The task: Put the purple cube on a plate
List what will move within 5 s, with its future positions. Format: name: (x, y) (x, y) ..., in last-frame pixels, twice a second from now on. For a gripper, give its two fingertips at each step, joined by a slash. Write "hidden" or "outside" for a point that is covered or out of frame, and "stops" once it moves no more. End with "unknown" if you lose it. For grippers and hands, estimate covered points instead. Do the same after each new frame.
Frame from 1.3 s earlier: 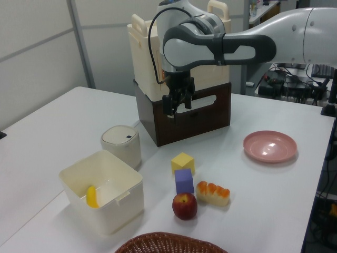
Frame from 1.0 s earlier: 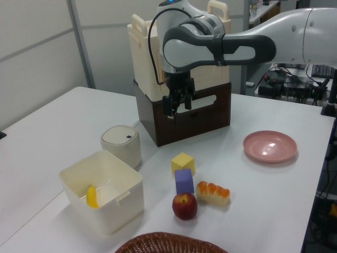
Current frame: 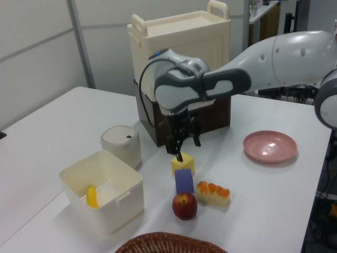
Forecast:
purple cube: (184, 181) (184, 181) (184, 182) (185, 182) (188, 181) (190, 180) (194, 169) (204, 143) (219, 119) (236, 121) (254, 134)
gripper: (198, 146)/(181, 160) (193, 164)/(172, 175) (192, 171)/(171, 182) (190, 177)/(177, 184) (196, 172)/(176, 184) (199, 169)/(180, 182) (198, 172)/(187, 180) (207, 135)/(197, 142) (225, 110)/(215, 116) (243, 117)/(234, 123) (258, 129)/(251, 135)

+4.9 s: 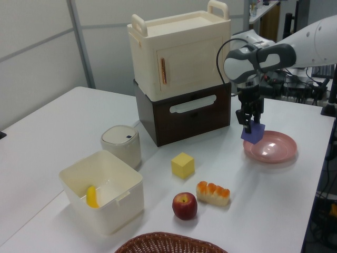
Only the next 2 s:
purple cube: (253, 132) (259, 140) (262, 143) stops
gripper: (257, 127)/(249, 133) (263, 124)/(250, 134) (255, 103)/(242, 113) (227, 93)/(215, 105) (207, 102)/(194, 113)

